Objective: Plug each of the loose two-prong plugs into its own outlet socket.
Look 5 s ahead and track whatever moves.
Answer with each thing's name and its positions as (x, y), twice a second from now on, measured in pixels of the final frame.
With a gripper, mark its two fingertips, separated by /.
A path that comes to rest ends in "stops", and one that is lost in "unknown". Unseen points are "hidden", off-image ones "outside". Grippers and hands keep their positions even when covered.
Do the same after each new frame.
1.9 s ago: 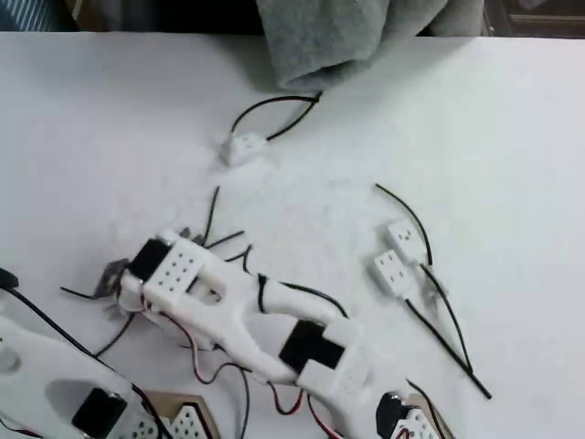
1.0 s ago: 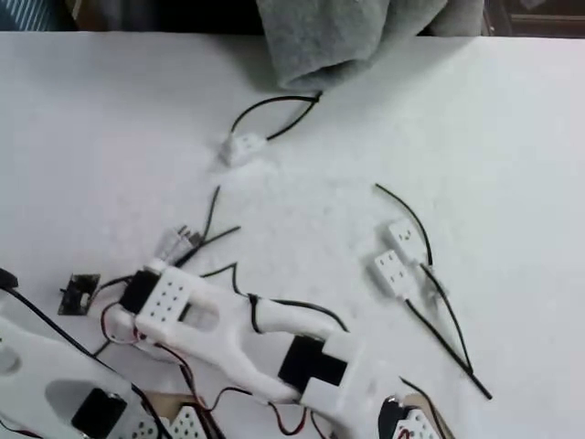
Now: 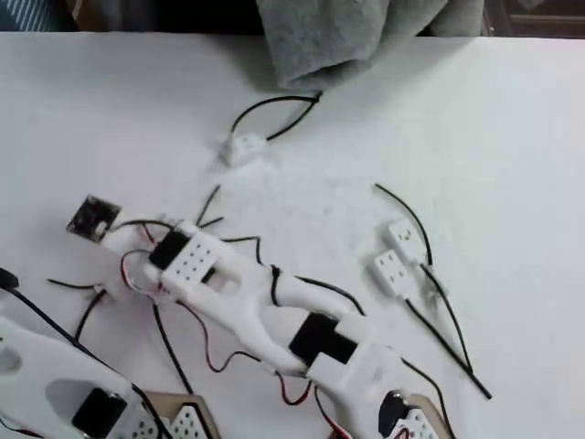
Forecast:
white outlet socket with black cable: hidden (165, 249) (165, 248) (165, 248) (165, 248) (162, 248) (155, 249) hidden hidden (242, 251) (242, 251)
left gripper: (18, 283)/(0, 302) (28, 267)/(1, 283) (82, 219)/(26, 221) (174, 209)/(113, 212) (190, 232)/(131, 231) (192, 246)/(142, 243) (174, 247)/(142, 244) (193, 247)/(169, 243) (238, 247)/(213, 239) (262, 264)/(229, 247) (238, 241)/(190, 218)
right gripper: (142, 277)/(165, 261) (172, 249)/(200, 229) (269, 226)/(295, 211) (336, 229)/(363, 219) (342, 232)/(369, 224) (346, 234)/(373, 227) (346, 233)/(373, 226) (357, 230)/(383, 225) (373, 225)/(399, 223) (380, 223)/(406, 222) (380, 223)/(406, 222)

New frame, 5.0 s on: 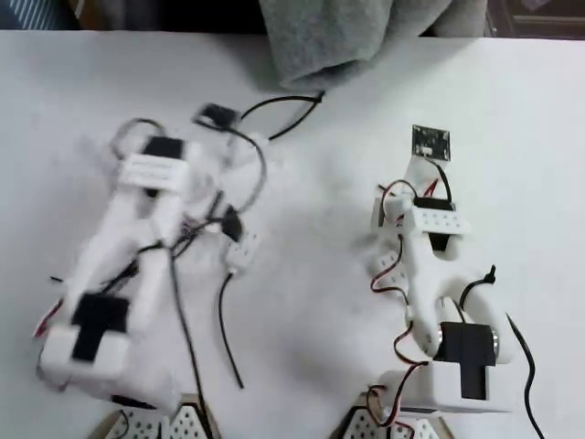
white outlet socket with black cable: hidden (137, 289) (137, 289) (137, 289) (137, 289) hidden (153, 307) stops
left gripper: (238, 241)/(190, 218) (134, 229)/(91, 199) (162, 244)/(127, 214) (175, 246)/(151, 223) (173, 239)/(159, 227) (180, 245)/(168, 233) (182, 245)/(168, 231) (184, 240)/(165, 225) (178, 240)/(163, 228) stops

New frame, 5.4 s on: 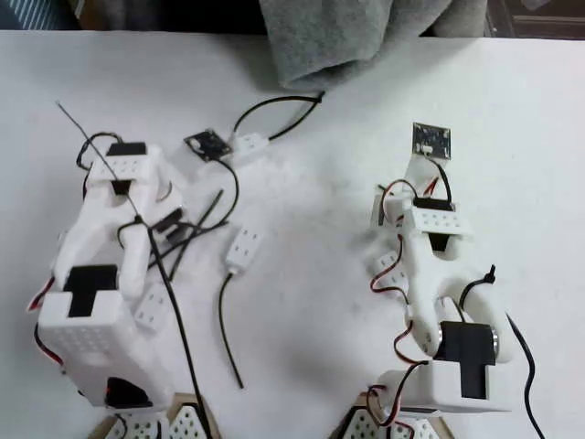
left gripper: (175, 242)/(165, 232) (175, 241)/(165, 232) (181, 233)/(172, 226) (186, 237)/(163, 222) (176, 240)/(161, 229) (167, 240)/(159, 232) (166, 236)/(158, 229) (174, 231)/(165, 223) (188, 264)/(178, 256) (194, 299)/(180, 287) (194, 317)/(173, 299)

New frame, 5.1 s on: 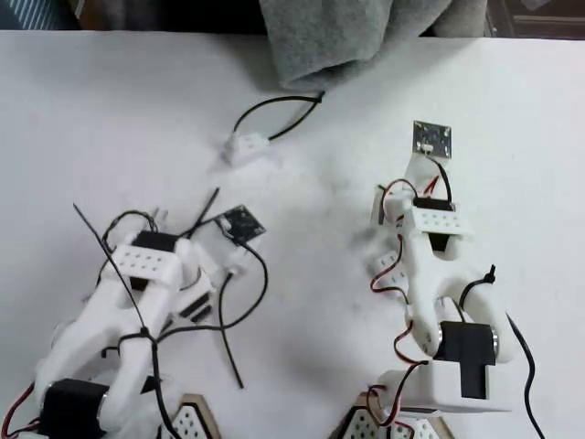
white two-prong plug: hidden hidden hidden hidden hidden hidden hidden (239, 224) (254, 222) stops
left gripper: (194, 320)/(172, 302) (191, 318)/(173, 302) (189, 316)/(173, 302) (187, 314)/(174, 302) (186, 314)/(175, 304) (186, 314)/(176, 305) (224, 266)/(212, 259) (251, 225)/(232, 219) (266, 222)/(248, 218) stops
right gripper: (380, 223)/(406, 222) (380, 223)/(405, 223) (380, 224)/(405, 223) (379, 224)/(405, 223) (379, 224)/(405, 223) (379, 224)/(405, 223) (379, 224)/(404, 223) (378, 223)/(403, 222) (366, 190)/(380, 188) (267, 174)/(273, 167) (240, 224)/(247, 218)

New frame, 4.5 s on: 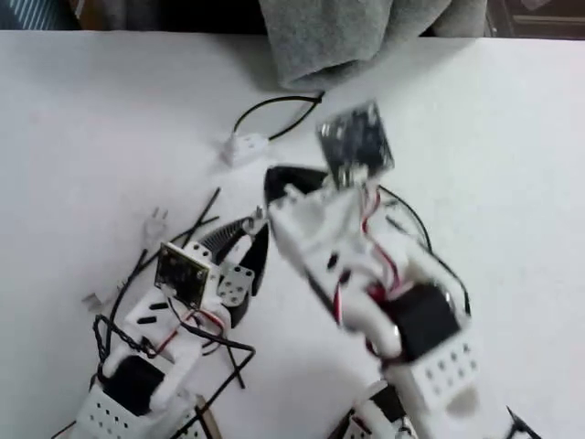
white two-prong plug: (254, 222) (254, 222) (255, 223) (256, 222) (257, 217) (257, 217) (255, 219) hidden (264, 200) (246, 192) (222, 182)
left gripper: (267, 222)/(248, 218) (266, 223)/(248, 218) (267, 225)/(249, 220) (267, 225)/(249, 220) (266, 222)/(248, 217) (266, 223)/(247, 217) (264, 226)/(247, 219) (259, 219)/(240, 211) (270, 205)/(255, 200) (250, 196)/(236, 192) (228, 184)/(214, 181)
right gripper: (267, 174)/(273, 167) (240, 224)/(247, 218) (251, 206)/(257, 201) (267, 183)/(274, 177) (259, 196)/(265, 190) (240, 209)/(246, 203) (255, 180)/(261, 174) (231, 178)/(238, 172) (274, 144)/(280, 138) (327, 136)/(335, 131) (367, 170)/(376, 166)

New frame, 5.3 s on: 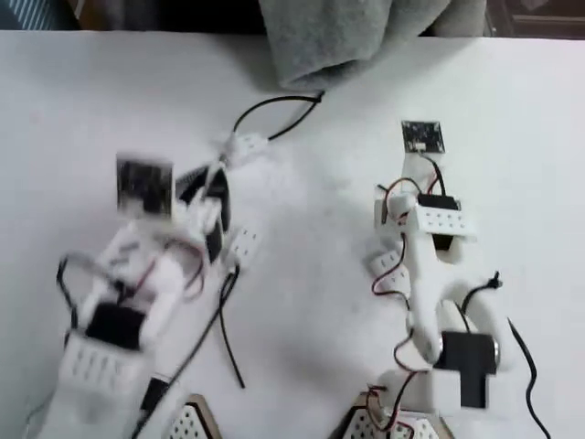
white outlet socket with black cable: (242, 251) (242, 251) (242, 251) (242, 251) (242, 252) (239, 260) (237, 262) (237, 261) (238, 262) (235, 268) (233, 263)
left gripper: (224, 168)/(209, 166) (225, 150)/(212, 148) (239, 201)/(228, 197) (239, 229)/(229, 223) (240, 234)/(229, 229) (241, 245)/(230, 240) (239, 241)/(228, 236) (236, 239)/(225, 234) (235, 249)/(224, 243) (227, 263)/(218, 255) (233, 252)/(221, 245)

